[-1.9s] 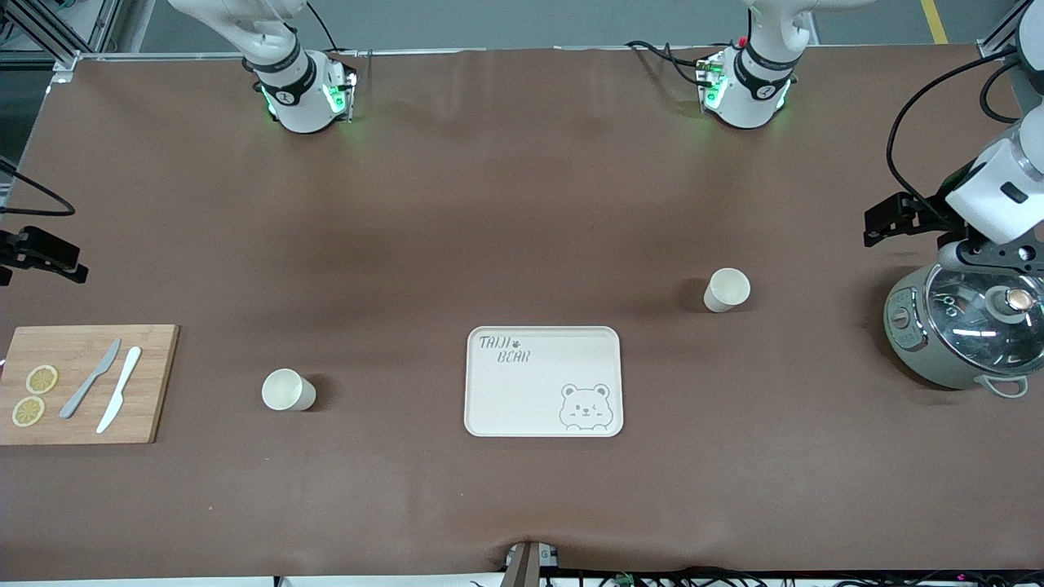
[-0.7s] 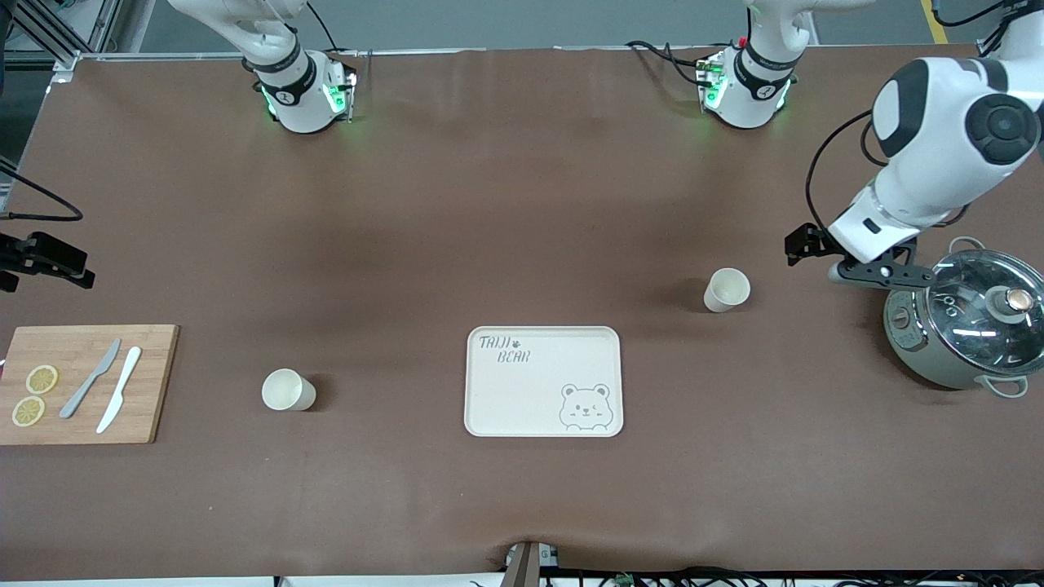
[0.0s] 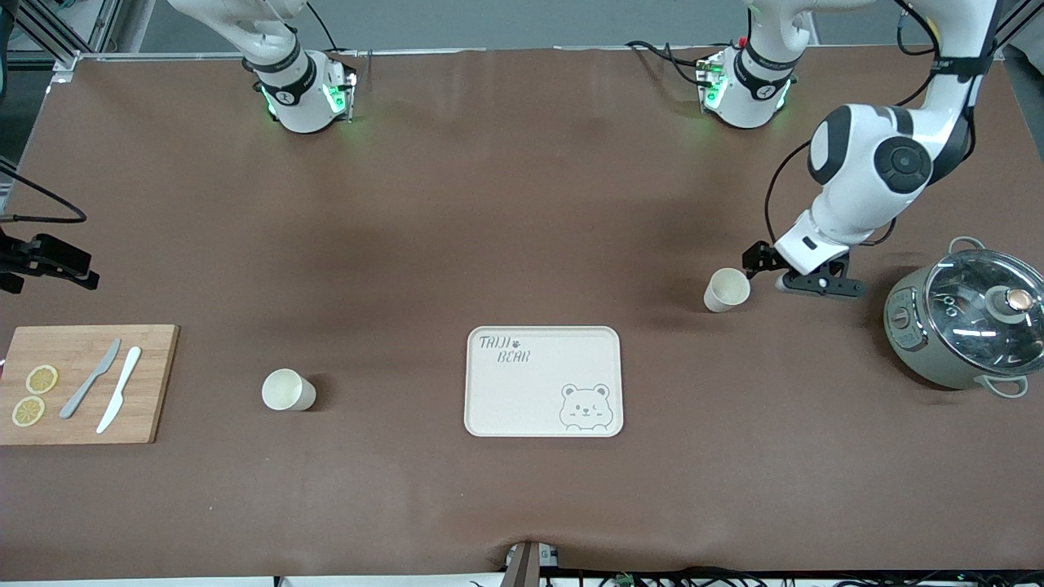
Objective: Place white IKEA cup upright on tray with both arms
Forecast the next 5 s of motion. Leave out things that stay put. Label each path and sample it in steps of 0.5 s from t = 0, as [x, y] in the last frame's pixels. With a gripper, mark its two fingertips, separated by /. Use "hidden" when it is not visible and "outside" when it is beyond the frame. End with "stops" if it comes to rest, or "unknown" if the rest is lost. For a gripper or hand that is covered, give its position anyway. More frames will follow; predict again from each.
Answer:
white cup: [726, 290] [726, 290] [726, 290] [726, 290] [724, 295] [705, 306] [652, 322] [607, 341] [594, 352] stops
robot's left gripper: [749, 276]/[796, 282] [728, 291]/[772, 296] [725, 290]/[769, 295] [721, 293]/[763, 298] [732, 298]/[744, 299] [725, 308]/[727, 308] [660, 327]/[661, 326] [613, 340]/[614, 339] [608, 352]/[609, 352] stops
robot's right gripper: [26, 288]/[95, 284] [98, 342]/[158, 335] [186, 383]/[237, 375] [208, 396]/[257, 388] [217, 406]/[264, 396] [226, 409]/[272, 398] [233, 406]/[277, 395] [238, 404]/[282, 393] [246, 405]/[290, 393] [248, 404]/[291, 393] [270, 401]/[281, 398]

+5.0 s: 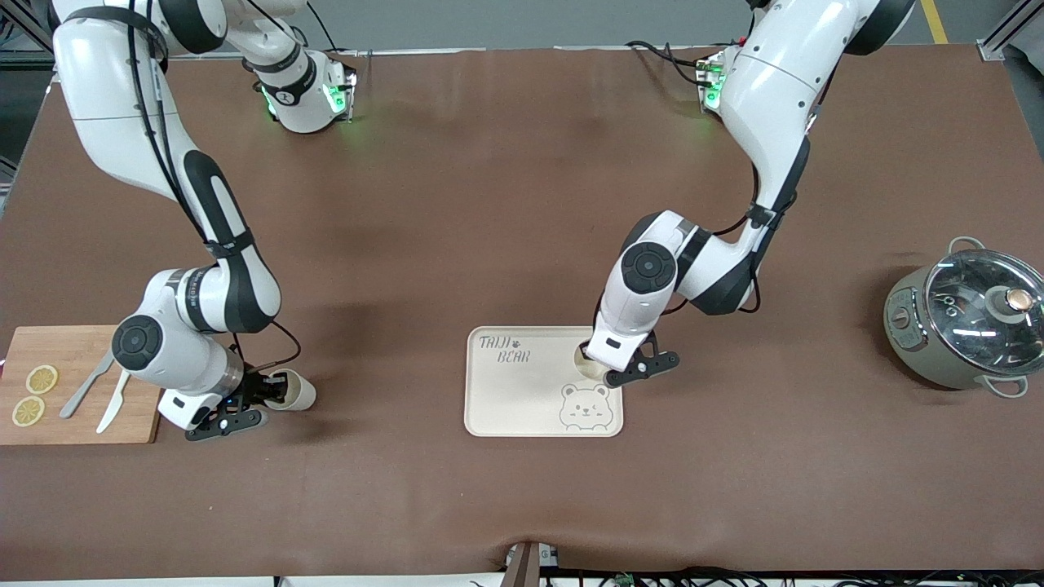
white cup: [289, 390] [291, 393] [309, 397] [391, 387] [462, 382] [484, 380] [498, 379] [505, 379] stops
robot's left gripper: [607, 358]/[608, 357] [607, 366]/[609, 365] [601, 370]/[614, 365] [585, 375]/[626, 362] [632, 396]/[679, 378] [727, 423]/[777, 408] [775, 438]/[824, 423] [860, 429]/[914, 417] [872, 355]/[931, 343] [882, 319]/[944, 306] [920, 284]/[988, 278]
robot's right gripper: [268, 402]/[281, 398] [276, 401]/[278, 400] [286, 404]/[288, 403] [377, 386]/[379, 387] [453, 380]/[454, 380] [482, 382]/[484, 382] [488, 380]/[489, 380] [494, 378]/[496, 378] [492, 377]/[499, 379] [466, 376]/[506, 387] [367, 296]/[424, 308]

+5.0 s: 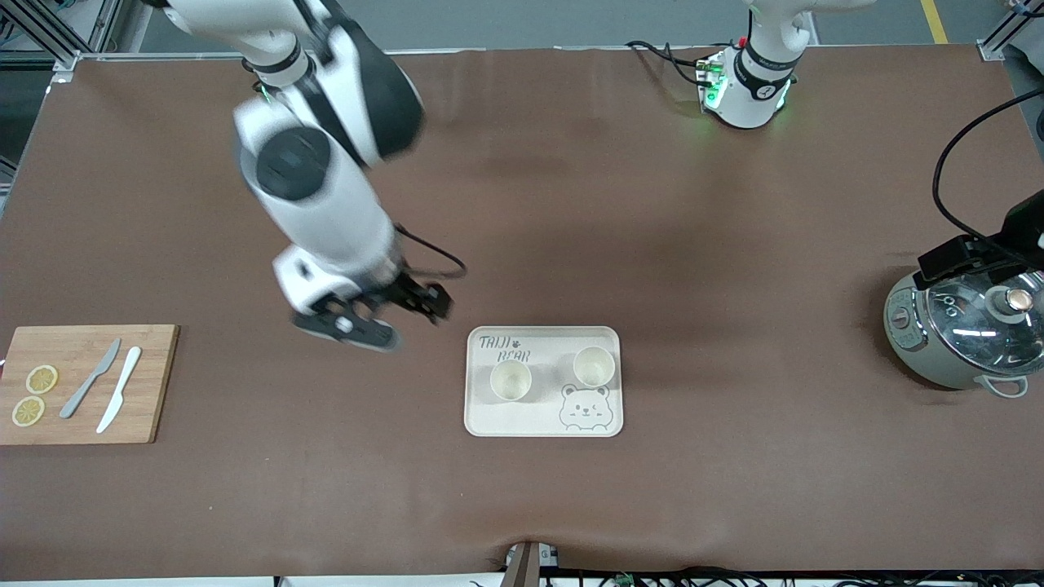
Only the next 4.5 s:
robot's left gripper: [917, 285]/[985, 279] [912, 284]/[979, 279] [930, 258]/[1000, 253] [942, 226]/[1013, 221] [927, 224]/[1001, 222] [896, 229]/[970, 234] [884, 229]/[957, 237] stops
robot's right gripper: [379, 305]/[436, 317] [151, 199]/[216, 200] [71, 228]/[135, 229] [69, 230]/[135, 231] stops

